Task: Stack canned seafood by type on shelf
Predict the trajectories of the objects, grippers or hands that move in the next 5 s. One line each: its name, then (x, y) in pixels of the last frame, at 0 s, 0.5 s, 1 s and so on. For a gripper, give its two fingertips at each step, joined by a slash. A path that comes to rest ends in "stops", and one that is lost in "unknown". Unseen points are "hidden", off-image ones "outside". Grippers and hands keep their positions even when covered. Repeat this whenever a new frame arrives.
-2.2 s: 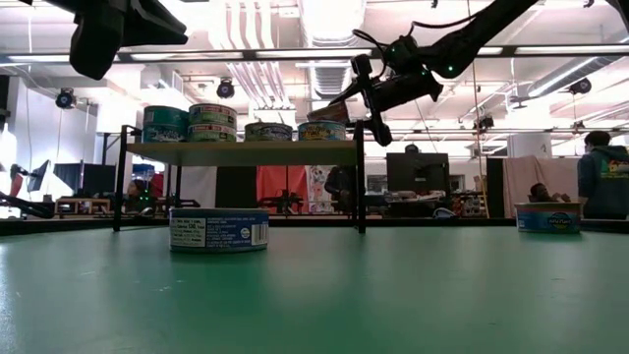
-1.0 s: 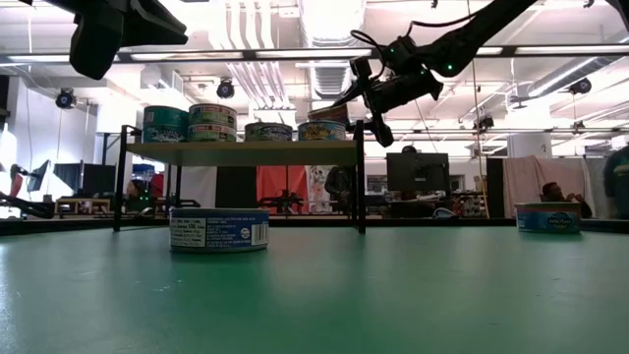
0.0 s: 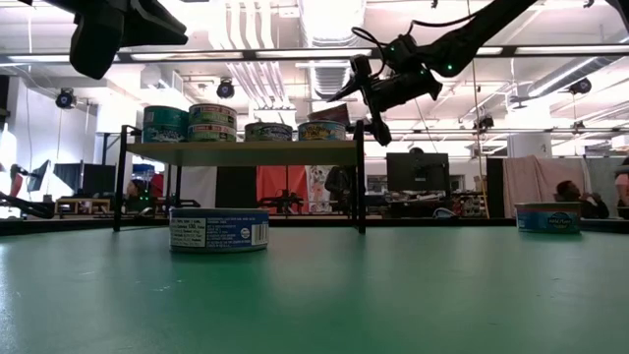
robot's right gripper: (326, 104)/(336, 129) (325, 100)/(337, 132) (325, 100)/(337, 133) (325, 100)/(337, 133) (325, 100)/(338, 133) (323, 93)/(335, 126) (323, 92)/(337, 125) (324, 98)/(340, 129) (322, 105)/(341, 134) (324, 106)/(343, 134) (357, 88)/(383, 93)

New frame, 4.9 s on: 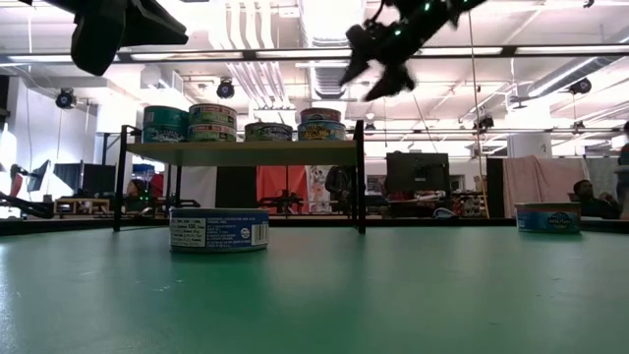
robot's left gripper: (186, 31)/(187, 38) (187, 33)/(189, 40) (188, 35)/(189, 42) (189, 32)/(191, 39) (203, 0)/outside (201, 23)/(195, 21) (198, 62)/(191, 65) (102, 25)/(90, 25) outside outside outside
robot's right gripper: (338, 86)/(359, 101) (383, 89)/(409, 84) (397, 118)/(420, 112) (368, 99)/(400, 112) (377, 164)/(410, 175) (378, 176)/(405, 187) (530, 115)/(517, 163) outside outside outside outside

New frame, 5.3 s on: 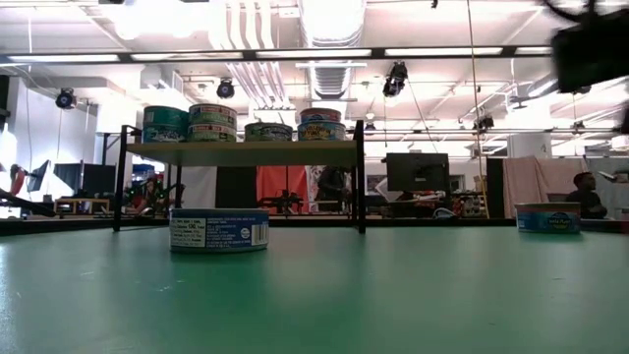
red albacore tuna can: hidden hidden (470, 230) (470, 230) (470, 230) (470, 230) (470, 230) (470, 230) (468, 230) (463, 222) (461, 216)
robot's left gripper: outside (119, 4)/outside (154, 12)/(147, 7) (266, 58)/(265, 55) (330, 75)/(332, 73) (408, 109)/(415, 108) (453, 147)/(461, 148) (450, 176)/(459, 180) (435, 194)/(442, 199) (422, 212)/(429, 216) (420, 213)/(426, 218)
robot's right gripper: outside (469, 209)/(469, 209) (397, 160)/(398, 160) (406, 149)/(406, 149) (467, 151)/(467, 151) (521, 148)/(521, 148) (533, 167)/(533, 167) (513, 156)/(513, 156) (523, 168)/(523, 168) (526, 156)/(526, 156) (519, 114)/(518, 132)

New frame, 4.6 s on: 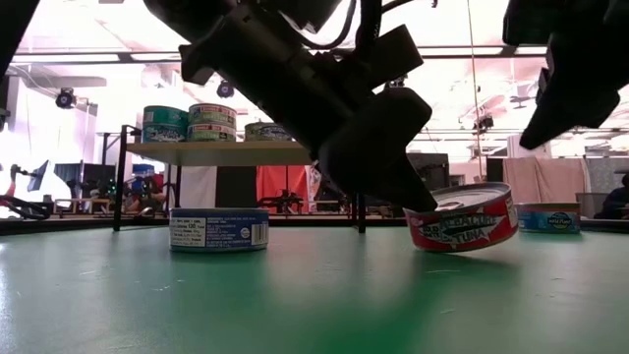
red albacore tuna can: (461, 217) (461, 215) (465, 214) (467, 214) (465, 201) (442, 163) (353, 92) (332, 52) (312, 51) (299, 37) (294, 36)
robot's left gripper: (420, 213)/(427, 218) (420, 213)/(426, 218) (423, 213)/(430, 218) (425, 211)/(432, 216) (431, 200)/(438, 204) (399, 86)/(401, 86) outside outside (265, 8)/outside (275, 32)/(272, 15) (279, 28)/(275, 19)
robot's right gripper: (529, 145)/(529, 146) (514, 125)/(514, 147) (493, 170)/(503, 204) (482, 179)/(491, 221) (474, 196)/(479, 214) (456, 157)/(454, 171) (366, 90)/(368, 98) (344, 53)/(346, 60) (323, 54)/(326, 59) (312, 36)/(316, 42) (305, 37)/(310, 44)

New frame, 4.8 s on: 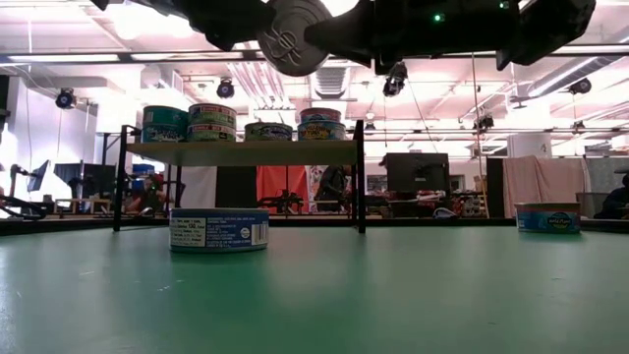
red albacore tuna can: (295, 35) (293, 36) (281, 43) (249, 47) (234, 62) (236, 86) (236, 92) (231, 86) (224, 97) (217, 108) (208, 115)
robot's left gripper: (280, 31)/(274, 16) (278, 28)/(275, 19) (266, 34)/(266, 27) (225, 38)/(226, 29) (223, 59)/(225, 54) (225, 77)/(226, 70) (230, 86)/(234, 78) (214, 83)/(219, 74) (213, 97)/(218, 87) (209, 103)/(215, 94) (203, 111)/(211, 102)
robot's right gripper: (307, 36)/(311, 42) (305, 36)/(309, 43) (308, 18)/(322, 37) (315, 21)/(328, 37) (317, 38)/(328, 51) (352, 48)/(363, 55) (374, 68)/(382, 76) (382, 47)/(388, 56) (383, 44)/(389, 52) (381, 65)/(386, 71) (379, 57)/(382, 62)

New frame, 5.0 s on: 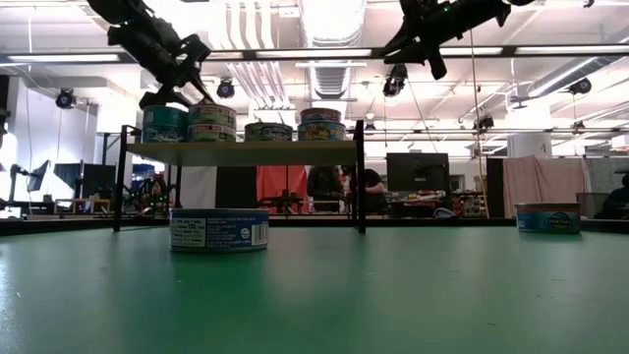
robot's left gripper: (203, 111)/(211, 102) (207, 115)/(215, 106) (208, 117)/(215, 108) (209, 116)/(217, 108) (209, 116)/(217, 108) (208, 117)/(217, 107) (207, 118)/(217, 107) (202, 123)/(213, 112) stops

